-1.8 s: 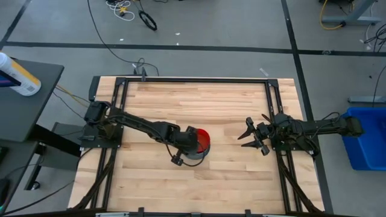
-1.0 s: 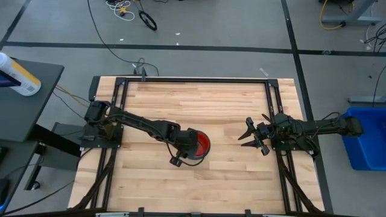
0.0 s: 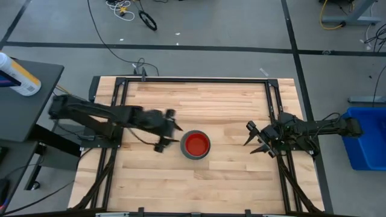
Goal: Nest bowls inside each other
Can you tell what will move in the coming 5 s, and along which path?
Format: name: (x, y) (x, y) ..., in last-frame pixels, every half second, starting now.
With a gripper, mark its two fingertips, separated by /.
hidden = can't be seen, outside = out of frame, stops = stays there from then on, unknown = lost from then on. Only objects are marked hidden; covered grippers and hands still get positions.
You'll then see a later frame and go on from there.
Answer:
robot's left gripper: (183, 131)/(180, 141) (150, 115)/(149, 125) (131, 105)/(131, 114) (141, 122)/(138, 132) (147, 126)/(144, 136) (151, 127)/(148, 136) stops
robot's right gripper: (250, 153)/(243, 145) (261, 150)/(254, 140) (265, 147)/(258, 136) (266, 150)/(258, 138) (258, 153)/(251, 143) (256, 153)/(249, 145) (255, 154)/(249, 147) (256, 156)/(250, 149) (247, 146)/(244, 140) (241, 134)/(240, 128) (241, 139)/(239, 132)

